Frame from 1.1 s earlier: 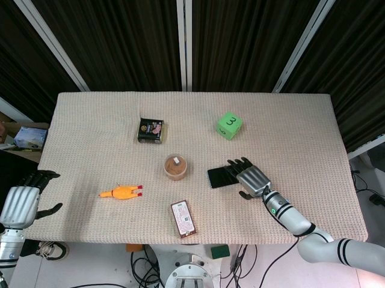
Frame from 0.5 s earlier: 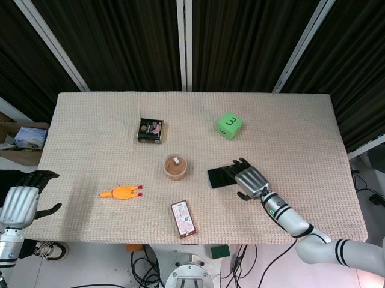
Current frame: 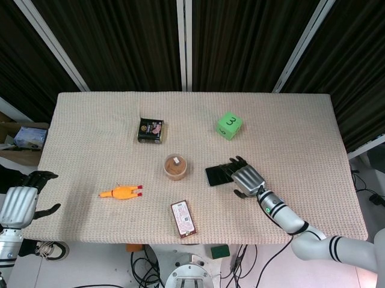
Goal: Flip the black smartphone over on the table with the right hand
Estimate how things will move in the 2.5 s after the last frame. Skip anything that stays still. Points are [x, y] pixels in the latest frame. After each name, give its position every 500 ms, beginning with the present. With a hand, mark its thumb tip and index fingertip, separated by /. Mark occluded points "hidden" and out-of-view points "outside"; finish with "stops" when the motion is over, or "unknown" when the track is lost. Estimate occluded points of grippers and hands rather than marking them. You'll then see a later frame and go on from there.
right robot hand: [235, 191]/[220, 166] [229, 185]/[218, 165] [223, 179]/[215, 164] [232, 177]/[224, 169] [235, 176]/[220, 158] [246, 166]/[238, 139]

